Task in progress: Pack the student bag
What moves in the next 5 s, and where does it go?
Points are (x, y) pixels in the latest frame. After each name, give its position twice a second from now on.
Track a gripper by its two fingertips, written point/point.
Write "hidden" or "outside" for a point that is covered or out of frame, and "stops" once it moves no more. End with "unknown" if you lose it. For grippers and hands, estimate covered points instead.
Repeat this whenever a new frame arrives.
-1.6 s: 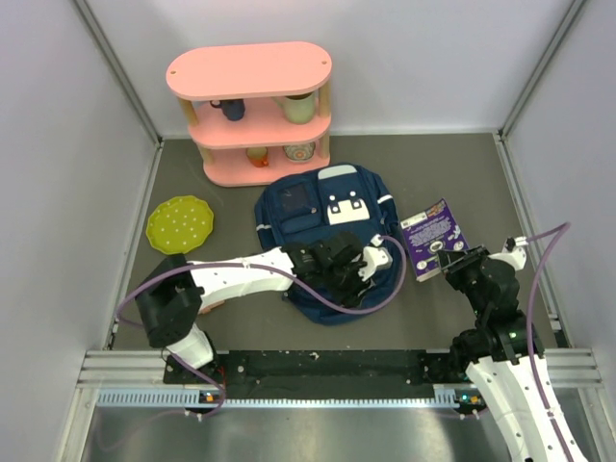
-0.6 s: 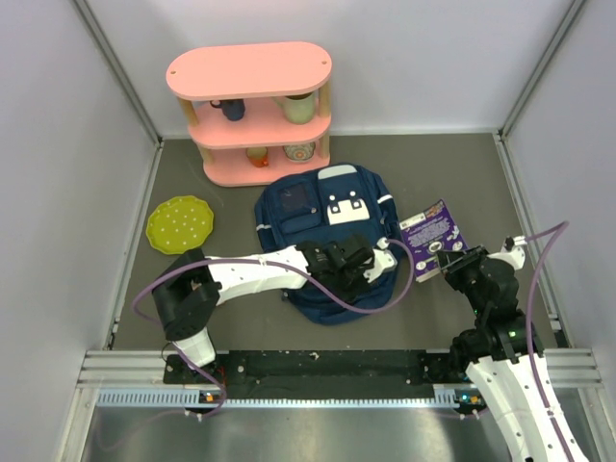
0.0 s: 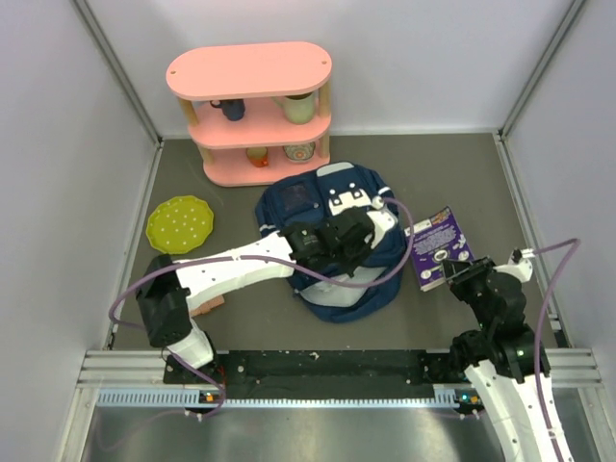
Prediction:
purple book: (440, 248) (414, 255) (389, 255) (364, 242) (342, 232) hidden hidden hidden hidden hidden hidden
left gripper: (373, 252)/(376, 248) (358, 228)/(361, 225) (350, 215)/(353, 211) (353, 217)/(356, 213) (353, 218)/(356, 215) (351, 221)/(354, 217) (348, 225)/(351, 221) (347, 229)/(350, 225) (383, 255)/(378, 232) (341, 257)/(343, 235) (301, 275)/(300, 254)
right gripper: (443, 261)/(447, 269) (424, 268)/(428, 275) (402, 266)/(406, 273) (375, 251)/(379, 257) (356, 247)/(360, 253) (355, 242)/(359, 248) (352, 243)/(356, 249) (366, 243)/(391, 233) (408, 259)/(418, 272) (409, 270)/(416, 288) (377, 287)/(400, 270)

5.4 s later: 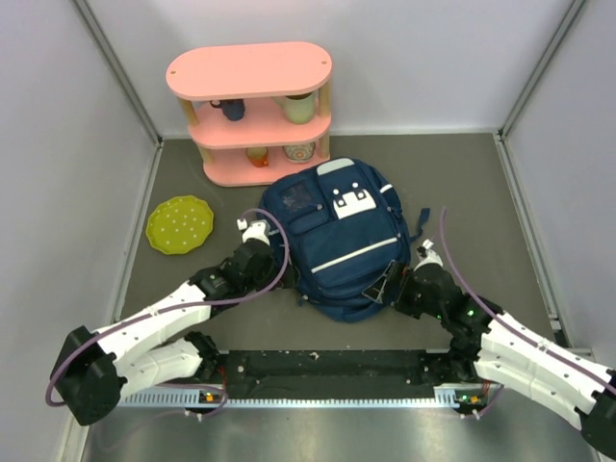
left gripper: (295, 284)/(289, 262) (294, 277)/(274, 250) (289, 273)/(266, 249) (292, 275)/(276, 256) (291, 273)/(281, 259) (303, 279)/(298, 273) stops
right gripper: (363, 293)/(394, 261) (369, 290)/(399, 258) (377, 285)/(410, 257) (367, 293)/(402, 261) (362, 296)/(393, 263) (372, 277)/(389, 244) (371, 282)/(402, 253) (330, 311)/(341, 290) (317, 307)/(326, 291) (321, 304)/(328, 292) (326, 299)/(333, 288)

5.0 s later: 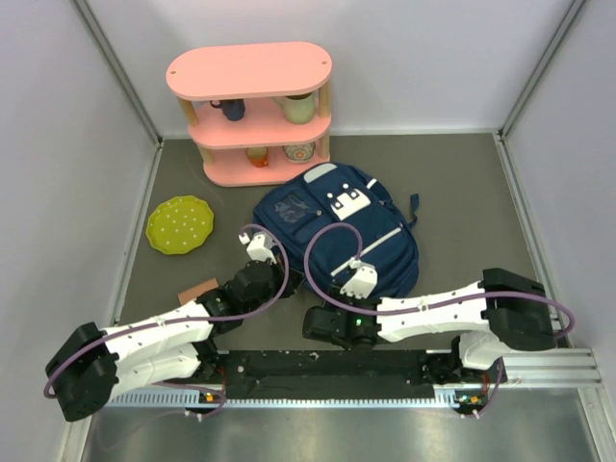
navy blue backpack: (337, 236) (337, 236) (337, 236) (335, 238) (333, 241) (332, 241) (332, 241) (333, 239) (335, 238) (334, 238) (326, 242)
left gripper: (304, 278)/(300, 273) (303, 277)/(299, 272) (303, 277)/(299, 272) (301, 277)/(297, 271) (301, 285)/(288, 271) (314, 306)/(289, 280) (331, 303)/(306, 280) (330, 304)/(318, 293) (331, 305)/(324, 299) (330, 304)/(322, 298) (317, 303)/(297, 289)
right gripper: (326, 298)/(333, 288) (332, 294)/(337, 287) (333, 292)/(338, 286) (345, 305)/(350, 299) (357, 320)/(362, 313) (355, 320)/(360, 314) (356, 322)/(361, 315) (360, 317)/(365, 311) (362, 314)/(367, 308) (365, 312)/(369, 307) (356, 316)/(360, 310)

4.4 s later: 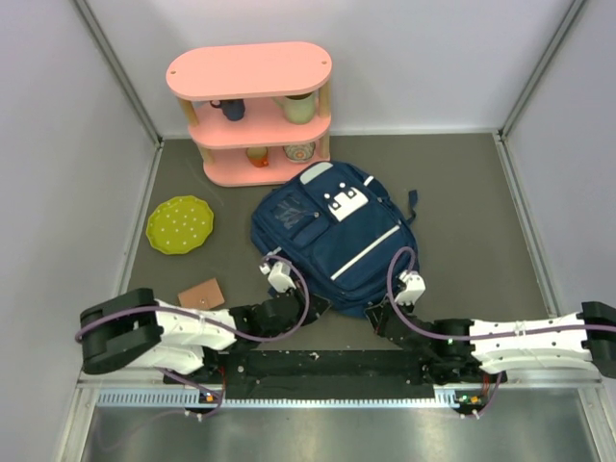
navy blue backpack: (335, 238) (327, 242) (319, 246) (314, 249) (314, 248) (312, 248) (309, 250) stops
left gripper: (331, 304)/(324, 299) (318, 303)/(300, 290) (305, 302)/(275, 281) (305, 305)/(269, 279) (303, 312)/(285, 299) (281, 311)/(277, 307) (265, 307)/(262, 304) (261, 307)/(258, 304) (258, 308)/(255, 305) (271, 287)/(237, 273) (315, 308)/(308, 289)
right gripper: (366, 312)/(371, 306) (357, 316)/(361, 310) (347, 320)/(351, 313) (335, 325)/(339, 318) (323, 329)/(327, 323) (332, 318)/(336, 313) (361, 302)/(364, 298) (379, 285)/(382, 280) (384, 279)/(387, 274) (370, 285)/(380, 298) (366, 285)/(378, 301)

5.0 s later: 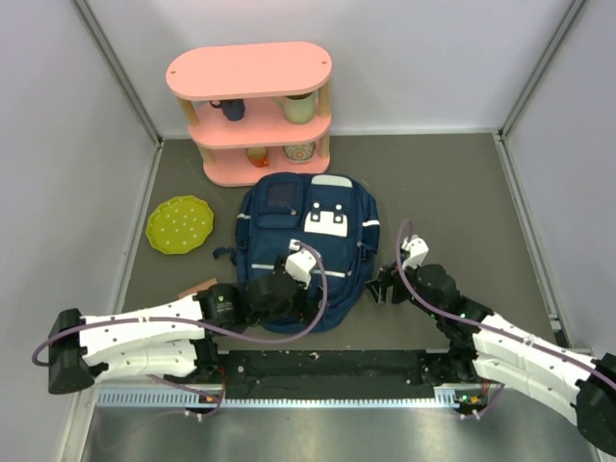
navy blue backpack: (307, 251) (307, 251) (307, 251) (304, 250) (300, 251) (298, 251) (297, 252) (297, 252) (300, 255) (305, 260) (310, 264)
left gripper: (320, 310)/(316, 291) (333, 305)/(328, 292) (346, 300)/(340, 293) (332, 296)/(325, 287) (309, 290)/(302, 282) (298, 288)/(291, 280) (293, 287)/(286, 280) (288, 286)/(281, 279) (306, 294)/(300, 281) (343, 310)/(340, 286) (353, 309)/(346, 282)
right gripper: (366, 285)/(378, 301) (371, 285)/(383, 301) (377, 286)/(387, 301) (370, 288)/(383, 303) (356, 295)/(372, 308) (349, 298)/(365, 305) (351, 288)/(363, 290) (353, 278)/(361, 275) (364, 268)/(370, 269) (385, 258)/(390, 270) (396, 254)/(400, 275)

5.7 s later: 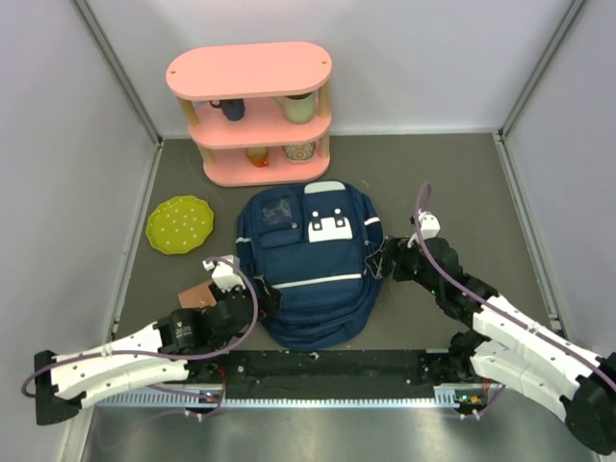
navy blue backpack: (310, 264) (310, 264) (310, 263) (313, 261) (323, 255) (327, 252) (327, 252) (327, 252) (327, 252) (328, 252) (332, 251)
left gripper: (279, 306)/(265, 279) (276, 291)/(253, 268) (278, 283)/(254, 256) (283, 275)/(259, 250) (281, 249)/(265, 221) (277, 250)/(260, 220) (273, 266)/(250, 236) (277, 277)/(250, 245) (281, 290)/(249, 261) (288, 296)/(258, 269) (291, 289)/(269, 264)
right gripper: (366, 260)/(376, 278) (368, 238)/(385, 250) (360, 240)/(382, 247) (355, 235)/(378, 241) (365, 241)/(387, 249) (372, 257)/(386, 253) (377, 274)/(381, 256) (377, 272)/(381, 258) (384, 213)/(398, 217) (384, 199)/(401, 208) (397, 213)/(401, 216)

